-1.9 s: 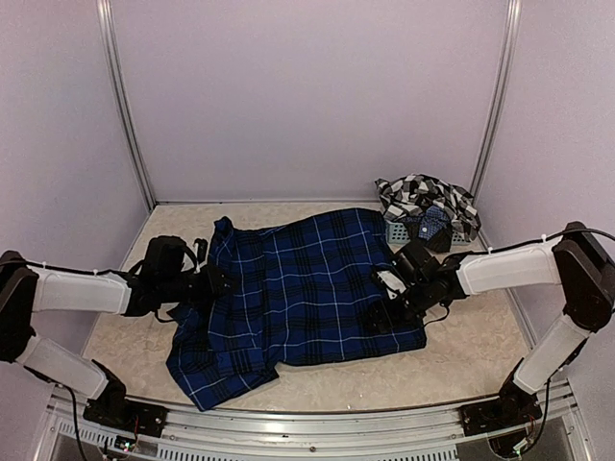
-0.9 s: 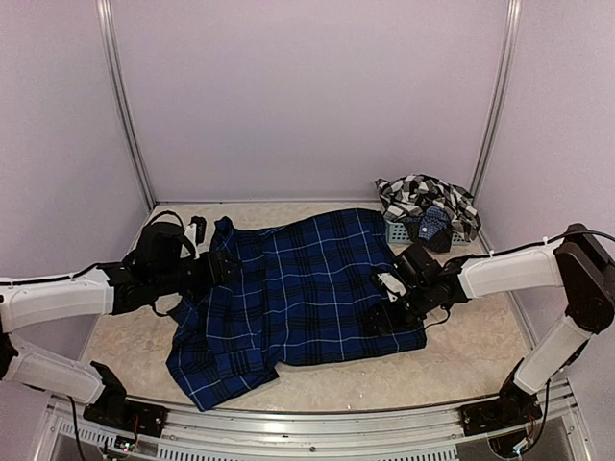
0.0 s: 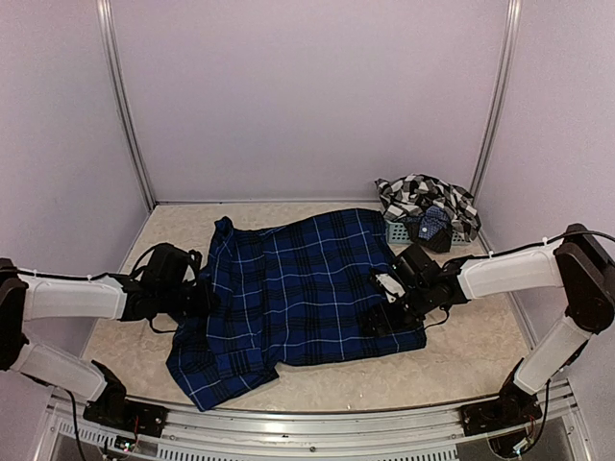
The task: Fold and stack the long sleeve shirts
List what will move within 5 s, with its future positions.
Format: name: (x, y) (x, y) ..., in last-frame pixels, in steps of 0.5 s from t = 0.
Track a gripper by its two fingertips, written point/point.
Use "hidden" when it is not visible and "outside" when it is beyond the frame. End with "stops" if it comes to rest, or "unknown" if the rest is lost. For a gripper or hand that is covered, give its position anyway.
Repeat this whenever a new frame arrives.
robot's left gripper: (218, 300)/(219, 300) (256, 285)/(256, 285) (254, 290)/(272, 287) (222, 287)/(247, 283) (207, 297)/(228, 294) (217, 296)/(236, 295) (226, 294)/(226, 294) (230, 265)/(230, 264) (204, 252)/(204, 252) (184, 261)/(184, 261) (215, 243)/(215, 242)

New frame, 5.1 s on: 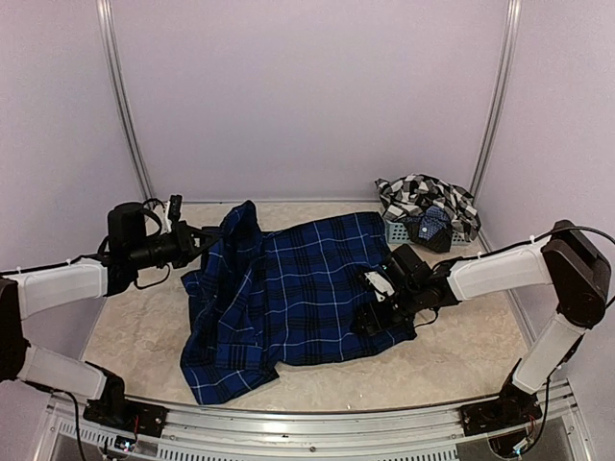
blue plaid long sleeve shirt: (289, 297) (284, 298) (283, 298) (281, 298) (278, 298) (276, 299) (276, 299) (277, 297) (279, 294) (292, 285) (304, 279)
robot's left gripper: (216, 237)/(216, 237) (192, 262)/(192, 262) (181, 260)/(182, 258) (156, 273)/(162, 266) (151, 272)/(171, 255) (142, 264)/(167, 244) (144, 262)/(168, 243) (145, 263)/(168, 244) (147, 262)/(170, 244) (161, 250)/(180, 243) (195, 275)/(212, 273)
robot's right gripper: (351, 330)/(373, 323) (350, 329)/(372, 322) (350, 329)/(372, 322) (349, 328)/(370, 321) (349, 330)/(370, 322) (272, 364)/(287, 334) (231, 409)/(233, 375) (240, 402)/(242, 376) (245, 384)/(245, 384) (261, 304)/(261, 304) (289, 272)/(290, 272)

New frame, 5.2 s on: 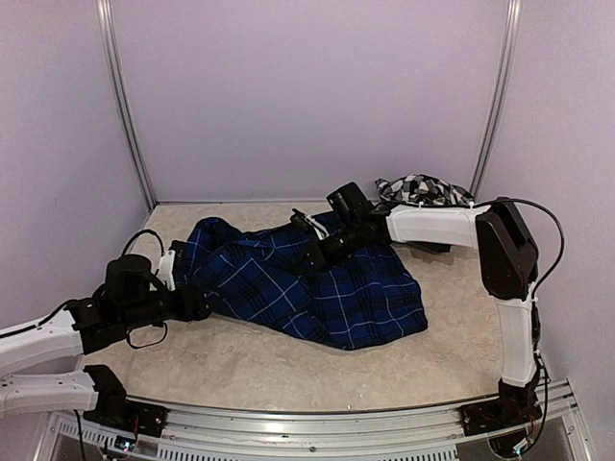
blue plaid long sleeve shirt: (307, 279) (312, 271) (317, 266) (322, 263) stops
robot's left gripper: (202, 291)/(224, 292) (191, 292)/(217, 292) (202, 297)/(225, 298) (234, 268)/(255, 272) (231, 270)/(252, 272) (238, 282)/(254, 285) (241, 272)/(258, 276) (248, 276)/(257, 278) (253, 273)/(253, 273) (255, 276)/(255, 276) (245, 272)/(245, 272)
robot's right gripper: (293, 273)/(293, 273) (306, 260)/(306, 260) (319, 246)/(319, 246) (318, 251)/(319, 251) (319, 256)/(319, 256) (319, 257)/(319, 257) (319, 258)/(319, 258) (319, 260)/(319, 260) (319, 260)/(319, 260) (319, 263)/(319, 263) (307, 269)/(309, 269)

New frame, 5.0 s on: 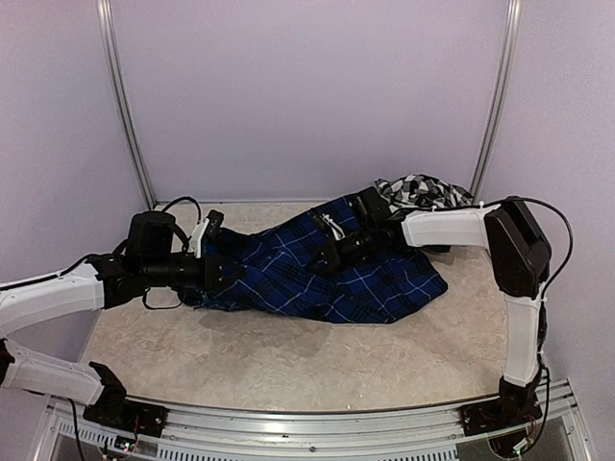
blue plaid long sleeve shirt: (323, 267) (318, 270) (300, 284) (302, 293) (300, 303) (300, 303) (300, 303) (300, 309) (295, 315) stops
robot's left gripper: (244, 271)/(245, 271) (244, 269)/(244, 269) (206, 301)/(205, 301) (211, 340)/(214, 340) (203, 275)/(223, 268) (221, 290)/(245, 283) (239, 302)/(240, 302) (204, 326)/(205, 325) (192, 364)/(193, 364) (181, 348)/(205, 335) (188, 287)/(214, 274)
robot's right gripper: (307, 269)/(309, 269) (315, 260)/(325, 258) (332, 266)/(347, 261) (339, 275)/(354, 269) (350, 287)/(367, 281) (357, 283)/(373, 277) (358, 285)/(375, 279) (368, 299)/(385, 294) (364, 309)/(382, 304) (364, 305)/(384, 300) (362, 285)/(381, 279)

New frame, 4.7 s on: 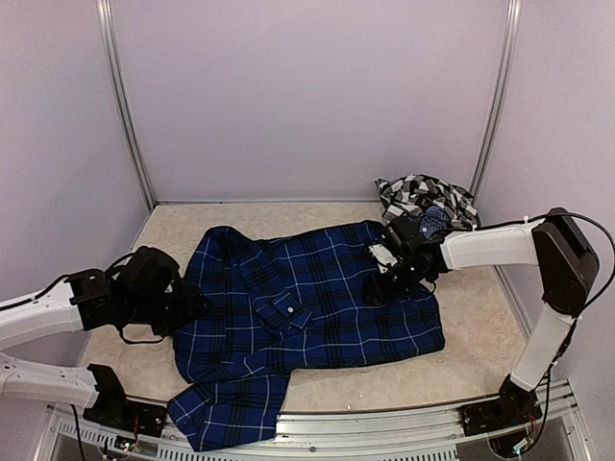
blue plaid long sleeve shirt: (293, 318) (293, 318) (293, 313) (286, 303) (282, 296) (283, 295) (283, 295) (287, 298) (294, 308) stops
robot's left gripper: (185, 318)/(211, 304) (200, 291)/(226, 280) (218, 287)/(243, 278) (221, 264)/(245, 255) (229, 248)/(253, 239) (212, 246)/(241, 236) (205, 299)/(235, 291) (201, 315)/(232, 307) (216, 343)/(247, 341) (220, 317)/(257, 316) (264, 276)/(294, 281)
robot's right gripper: (364, 299)/(383, 292) (362, 283)/(381, 276) (360, 282)/(379, 276) (365, 297)/(384, 291) (373, 297)/(392, 291) (381, 293)/(400, 285) (368, 331)/(387, 322) (389, 336)/(410, 328) (404, 341)/(427, 334) (409, 324)/(431, 317) (395, 314)/(417, 306)

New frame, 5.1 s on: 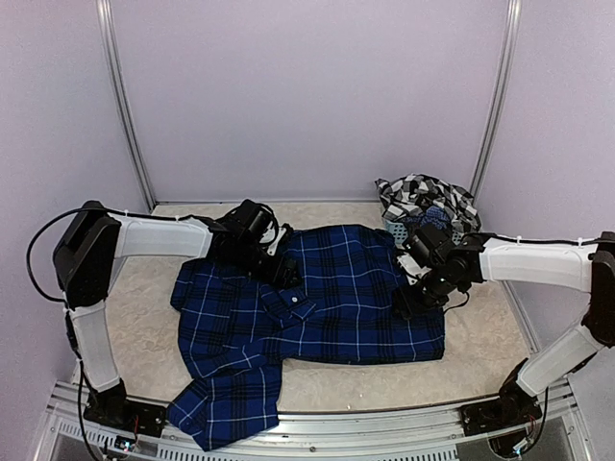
robot's left gripper: (274, 276)/(300, 283) (282, 285)/(295, 289) (287, 282)/(287, 282) (244, 184)/(245, 184) (243, 202)/(243, 202) (217, 221)/(238, 214) (200, 236)/(230, 227) (204, 344)/(230, 344) (206, 387)/(232, 392) (215, 396)/(227, 397) (221, 387)/(222, 387)
robot's right gripper: (392, 313)/(414, 306) (387, 319)/(408, 313) (385, 321)/(405, 315) (385, 323)/(405, 316) (386, 323)/(406, 316) (388, 319)/(408, 312) (387, 338)/(408, 329) (393, 350)/(414, 341) (390, 354)/(410, 344) stops

